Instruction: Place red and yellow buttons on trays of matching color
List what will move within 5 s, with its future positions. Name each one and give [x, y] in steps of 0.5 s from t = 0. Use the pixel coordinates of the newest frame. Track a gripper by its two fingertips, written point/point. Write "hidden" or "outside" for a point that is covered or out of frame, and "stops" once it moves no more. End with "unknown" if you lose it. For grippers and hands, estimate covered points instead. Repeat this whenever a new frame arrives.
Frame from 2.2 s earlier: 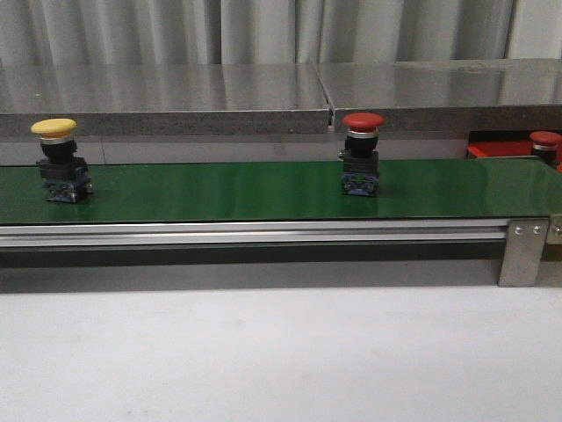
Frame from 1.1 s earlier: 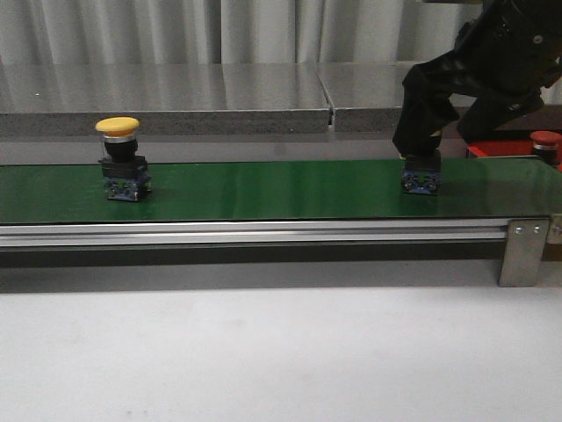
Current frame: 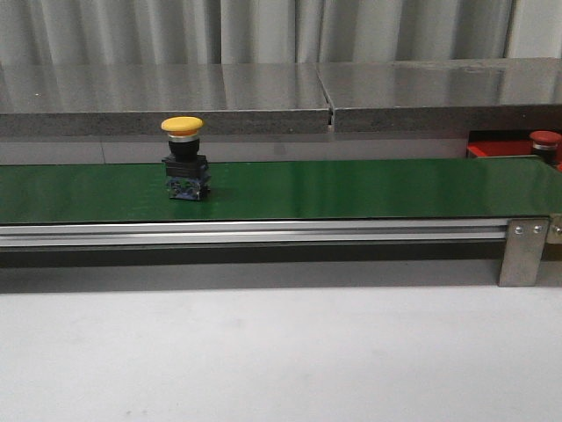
yellow push button: [185, 158] [214, 158] [243, 157] [271, 156] [299, 156] [328, 156] [352, 155] [382, 154] [412, 154] [443, 153] [473, 153]
robot's right gripper: outside outside outside outside outside outside outside outside outside [501, 96]/[536, 99] [471, 145]/[506, 144]

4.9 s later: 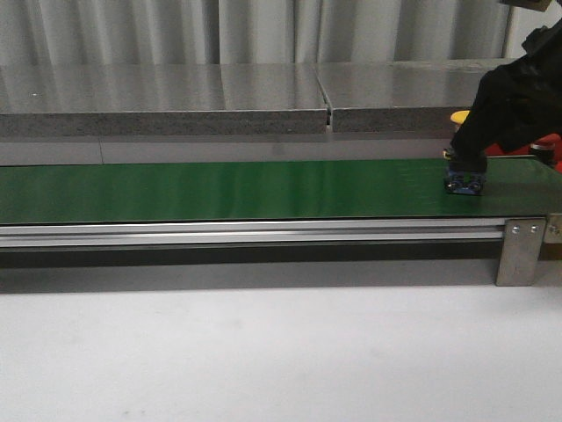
yellow push button: [468, 153] [495, 154] [526, 126] hidden hidden hidden hidden hidden hidden hidden hidden
robot's right gripper: [472, 141]/[507, 141] [481, 145]/[504, 141] [537, 94]/outside outside outside outside outside outside outside outside outside

